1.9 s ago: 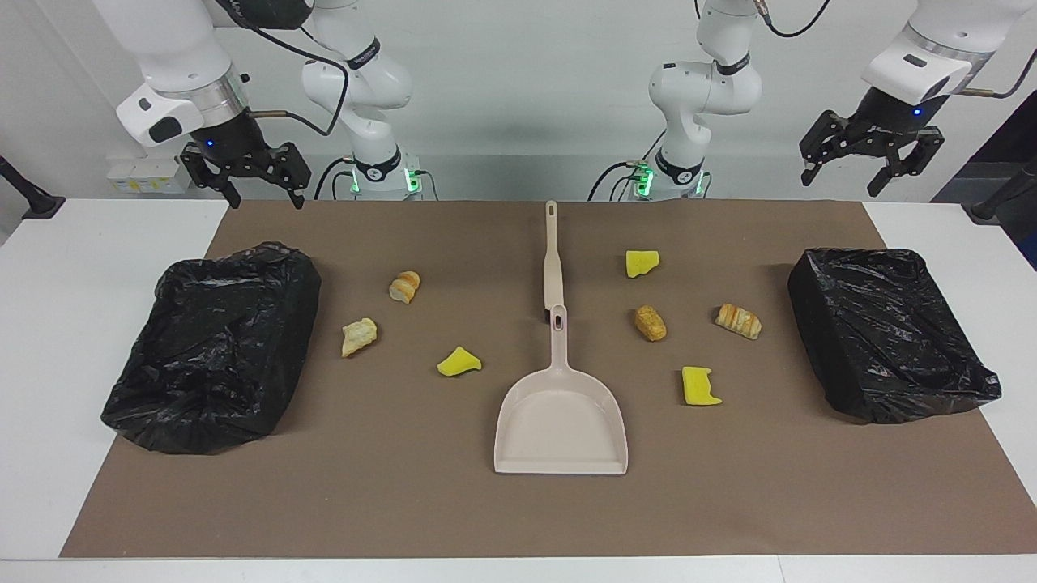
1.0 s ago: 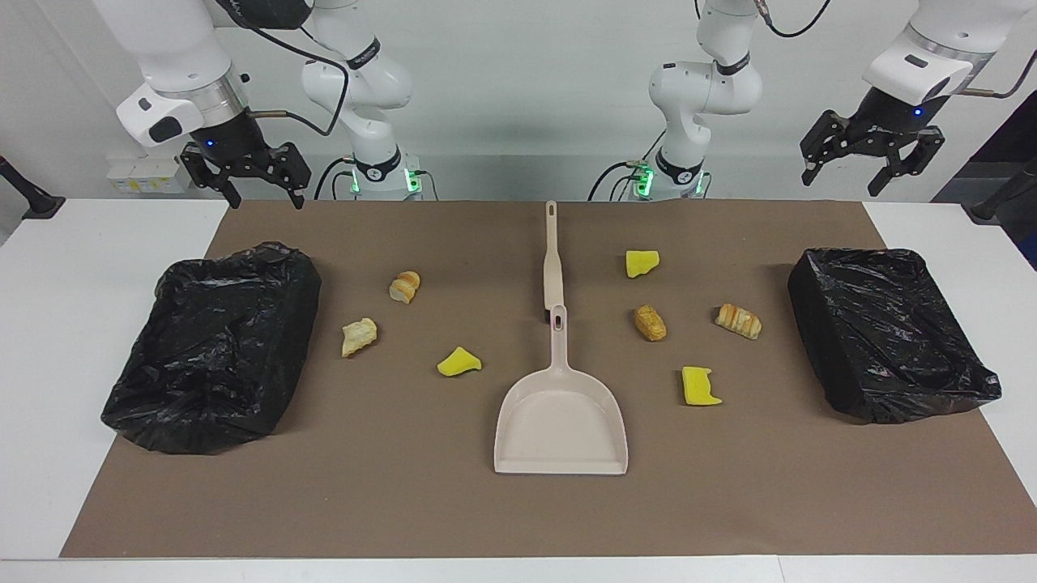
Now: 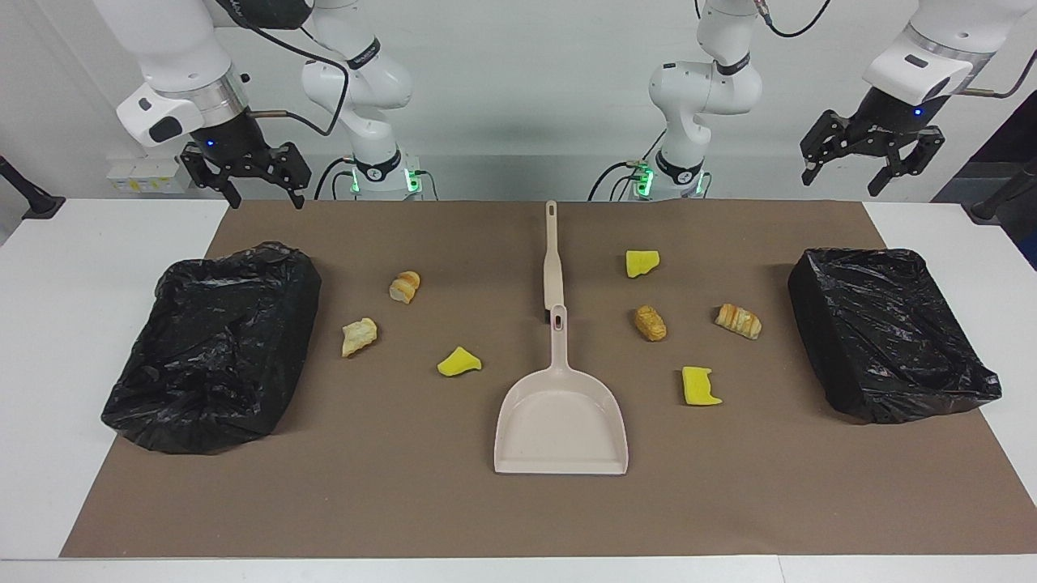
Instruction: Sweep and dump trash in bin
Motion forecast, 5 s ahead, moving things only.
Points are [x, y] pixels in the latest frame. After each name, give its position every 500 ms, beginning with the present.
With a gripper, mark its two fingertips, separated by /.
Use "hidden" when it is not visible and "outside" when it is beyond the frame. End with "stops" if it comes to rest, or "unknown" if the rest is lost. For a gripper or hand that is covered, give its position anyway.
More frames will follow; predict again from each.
beige hand brush: [553, 264] [553, 264] [553, 264] [553, 264] [553, 264] [553, 264] [553, 264] [552, 264] [558, 263] [591, 257] [659, 263]
robot's left gripper: [810, 181]/[871, 190] [805, 180]/[866, 189] [797, 179]/[856, 189] [725, 194]/[782, 206] [627, 209]/[678, 217] [574, 224]/[619, 229] [539, 232]/[578, 237] [539, 230]/[567, 235] [551, 232]/[561, 233] [579, 225]/[590, 225] [638, 217]/[650, 216]
robot's right gripper: [240, 205]/[298, 205] [240, 205]/[298, 205] [240, 205]/[298, 205] [240, 205]/[298, 205] [240, 205]/[298, 205] [243, 217]/[304, 214] [338, 292]/[395, 285] [438, 325]/[490, 320] [503, 351]/[553, 350] [521, 355]/[566, 353] [542, 347]/[572, 345]

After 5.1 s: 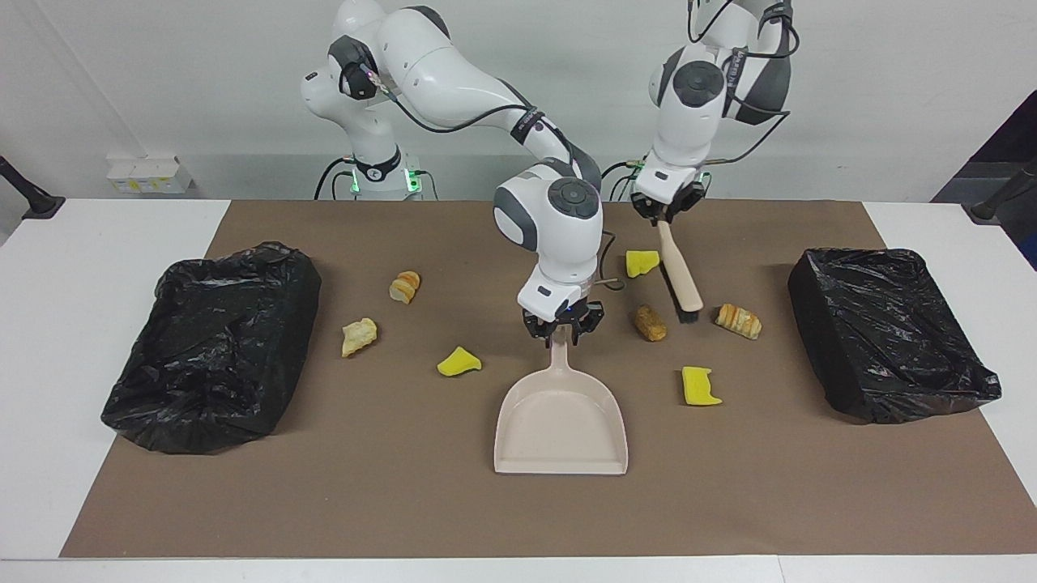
beige dustpan: [561, 411] [567, 411] [567, 410] [583, 393] [571, 368] [550, 353] [549, 345] [552, 338] stops
beige hand brush: [677, 267] [724, 286] [765, 293] [769, 308] [755, 312] [684, 306] [691, 309] [711, 320] [686, 307] [642, 291] [602, 296]
striped croissant piece: [739, 321] [739, 321] [739, 321] [737, 321] [734, 321] [668, 315] [647, 313] [645, 313] [645, 313] [622, 316] [557, 319]
oval brown bread roll: [650, 322] [650, 322] [650, 322] [650, 322] [650, 322] [644, 324] [636, 325] [634, 325] [634, 325] [618, 332] [578, 345]
robot's left gripper: [652, 223]/[664, 221] [695, 241]/[707, 238] [729, 255]/[740, 251] [734, 272]/[745, 268] [721, 276]/[732, 272] [661, 269]/[673, 267] [663, 264]/[676, 263] [700, 283]/[712, 281] [666, 270]/[677, 268] [611, 253]/[621, 250] [578, 259]/[589, 258]
robot's right gripper: [546, 345]/[573, 342] [545, 342]/[564, 341] [545, 340]/[559, 338] [539, 322]/[553, 318] [500, 328]/[508, 316] [476, 338]/[479, 325] stops

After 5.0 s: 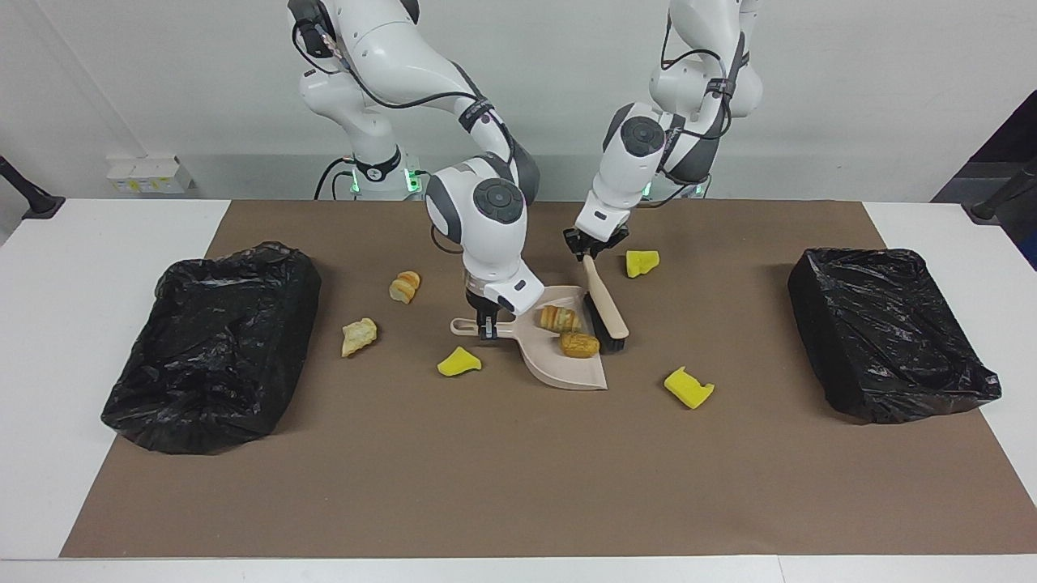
beige hand brush: [601, 296] [611, 284] [641, 261] [655, 248] [653, 245] [650, 242] [629, 266] [600, 284] [587, 287] [621, 290] [679, 320]
striped croissant piece: [557, 319] [554, 319] [553, 319] [552, 318] [551, 317] [550, 316] [549, 316] [548, 314] [537, 320] stops
small yellow sponge chunk: [642, 262] [642, 262] [642, 262] [641, 263] [640, 263] [639, 264] [614, 284] [578, 299] [563, 303] stops
robot's left gripper: [580, 259]/[590, 258] [576, 253]/[587, 251] [616, 223]/[626, 218] [629, 203]/[638, 197] [628, 204]/[635, 197] [612, 222]/[617, 214] [589, 248]/[594, 240] [560, 262]/[567, 256] [550, 257]/[559, 252] [588, 255]/[598, 250] [654, 278]/[666, 276]

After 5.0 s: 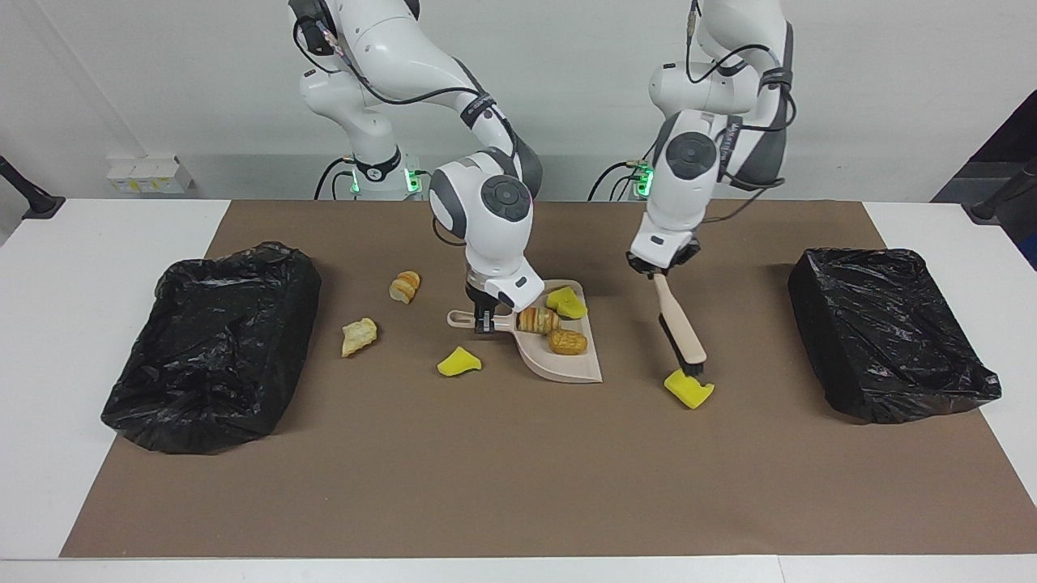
beige dustpan: [551, 330] [551, 332] [553, 334] [559, 335] [559, 335] [558, 335] [529, 332] [491, 332] [480, 351] [502, 356] [521, 355]
beige hand brush: [676, 319] [735, 350] [724, 352] [667, 333] [626, 318] [621, 313] [658, 340] [687, 372] [687, 393] [617, 373] [569, 346]
striped croissant piece: [538, 321] [540, 322] [543, 322] [551, 322] [551, 322] [550, 322] [522, 318] [486, 317] [474, 338] [497, 343] [511, 338]
oval brown bread roll: [567, 342] [569, 344] [571, 347] [577, 348] [577, 348] [573, 347] [543, 345] [507, 345] [496, 364] [520, 369] [513, 352]
small yellow sponge chunk: [565, 301] [568, 303] [573, 306] [582, 308] [581, 308] [580, 308] [556, 306] [519, 304] [506, 322] [529, 329] [543, 327]
notched yellow sponge piece: [689, 387] [689, 387] [685, 387] [634, 383] [599, 386] [590, 404] [581, 403] [562, 397] [559, 397] [562, 397] [533, 362]
robot's left gripper: [650, 277]/[662, 274] [725, 302]/[738, 302] [720, 305]/[733, 307] [671, 291]/[683, 294] [625, 276]/[637, 279] [623, 269]/[634, 272] [662, 295]/[674, 297] [701, 327]/[714, 330] [704, 348]/[717, 353] [643, 332]/[654, 338] [596, 304]/[606, 310]
robot's right gripper: [480, 332]/[479, 319] [481, 331]/[481, 319] [482, 330]/[483, 318] [491, 328]/[492, 316] [491, 328]/[492, 316] [490, 328]/[492, 316] [458, 318]/[461, 305] [409, 324]/[411, 310] [406, 347]/[408, 333] [433, 350]/[434, 337] [453, 347]/[455, 334]

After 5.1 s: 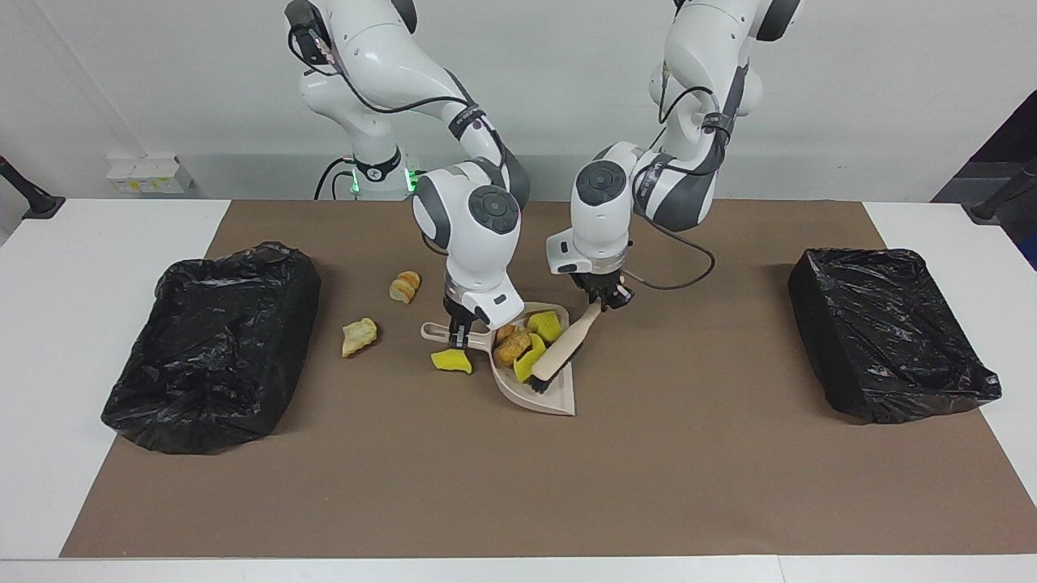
beige dustpan: [523, 355] [519, 357] [487, 351] [421, 340] [328, 318] [235, 301] [155, 286] [148, 279] [151, 269] [211, 280] [322, 319]
beige hand brush: [564, 343] [589, 350] [604, 339] [572, 284] [550, 241] [547, 233] stops
striped croissant piece: [512, 337] [510, 337] [479, 333] [416, 325] [326, 302] [238, 283] [164, 267] [190, 281] [202, 296] stops
oval brown bread roll: [512, 350] [511, 352] [486, 358] [424, 351] [325, 328] [231, 309] [156, 293] [191, 308] [202, 316] stops
small yellow sponge chunk: [544, 327] [545, 329] [513, 319] [448, 306] [361, 283] [274, 268] [204, 260] [228, 275] [235, 277] hidden [235, 279]
notched yellow sponge piece: [530, 358] [538, 367] [513, 365] [453, 362] [354, 341] [256, 326] [178, 315] [196, 334] [192, 339] stops
robot's left gripper: [594, 303]/[604, 309] [604, 306]/[616, 310] [607, 302]/[619, 301] [565, 248]/[577, 248] [533, 205]/[544, 204] [533, 200]/[543, 199] [522, 203]/[556, 202] [578, 226]/[624, 230] [698, 201]/[755, 209] [752, 179]/[813, 188] [755, 180]/[817, 188]
robot's right gripper: [453, 348]/[455, 334] [449, 350]/[451, 336] [415, 354]/[417, 339] [340, 353]/[342, 338] [232, 323]/[237, 308] [125, 295]/[132, 280] [40, 262]/[48, 247] [35, 243]/[43, 227] [7, 210]/[17, 195] [111, 253]/[119, 239] [230, 293]/[238, 280]

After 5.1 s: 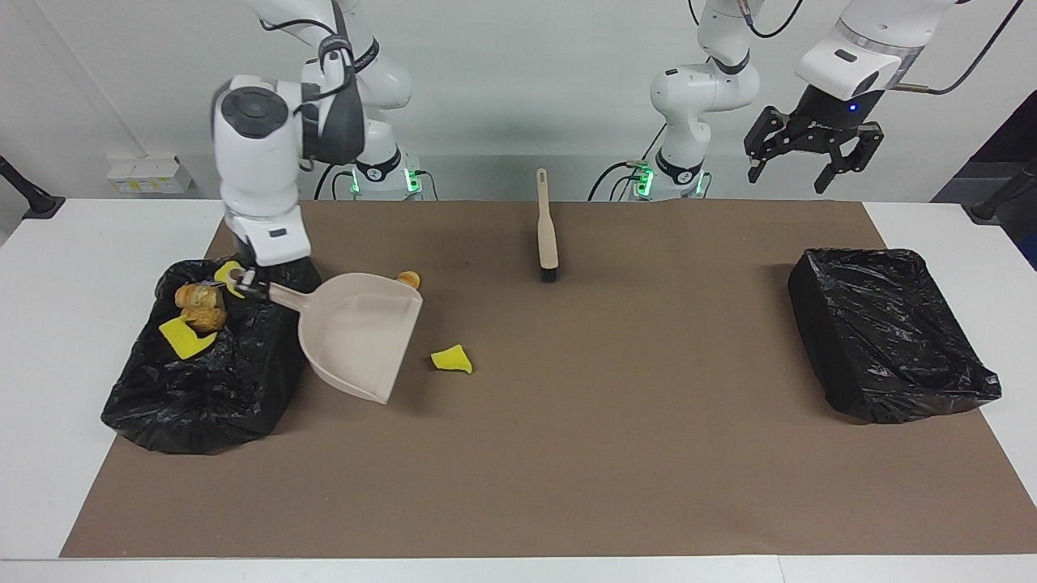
beige dustpan: [350, 330] [457, 358] [486, 374] [524, 388] [540, 397] stops
beige hand brush: [546, 232] [546, 232] [546, 232] hidden hidden hidden [546, 232] [546, 232] [546, 232] hidden [510, 227]
robot's left gripper: [756, 179]/[817, 188] [769, 180]/[830, 188] [768, 179]/[830, 187] [771, 179]/[832, 186] [772, 178]/[833, 185] [778, 183]/[840, 190] [726, 244]/[787, 251] [598, 286]/[651, 294] [535, 317]/[582, 322] [514, 324]/[558, 328] [527, 333]/[555, 336]
robot's right gripper: [262, 301]/[270, 288] [387, 306]/[398, 296] [443, 305]/[457, 300] [512, 312]/[527, 311] [526, 333]/[550, 334] [528, 303]/[573, 301] [536, 229]/[577, 226] [535, 200]/[569, 199] [530, 205]/[554, 206] [532, 203]/[542, 204] [484, 199]/[494, 202]

